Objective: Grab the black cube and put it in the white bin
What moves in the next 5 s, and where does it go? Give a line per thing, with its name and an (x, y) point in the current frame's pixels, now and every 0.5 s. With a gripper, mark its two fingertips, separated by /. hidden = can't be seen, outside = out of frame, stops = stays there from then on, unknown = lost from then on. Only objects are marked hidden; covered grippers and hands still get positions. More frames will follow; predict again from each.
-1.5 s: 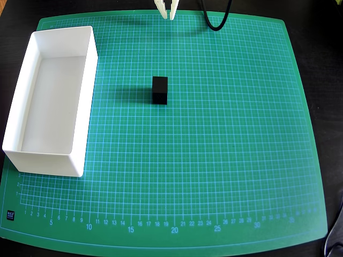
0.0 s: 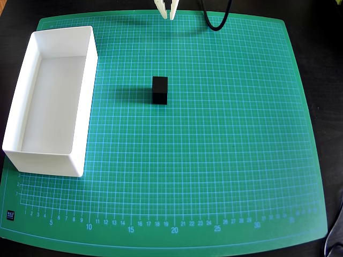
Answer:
white gripper: (165, 18)/(172, 19) (161, 9)/(169, 10) (156, 0)/(166, 1) (126, 62)/(169, 70) (137, 78)/(180, 81) (138, 99)/(178, 100) (143, 99)/(175, 100) (151, 93)/(168, 94) (149, 80)/(168, 81) (124, 72)/(144, 74) (84, 67)/(104, 69)

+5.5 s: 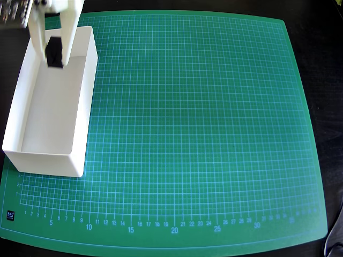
black cube: (54, 52) (40, 77) (35, 93) (29, 99) (28, 100) (33, 124) stops
white gripper: (44, 62)/(65, 65) (32, 86)/(50, 90) (27, 101)/(45, 105) (21, 108)/(38, 112) (20, 109)/(37, 113) (18, 108)/(37, 112) (20, 62)/(42, 65) outside outside outside (144, 9)/(162, 9)

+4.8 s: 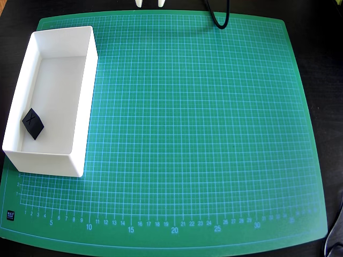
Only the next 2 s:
white gripper: (139, 6)/(160, 6) (152, 13)/(164, 14) (160, 17)/(166, 18) stops

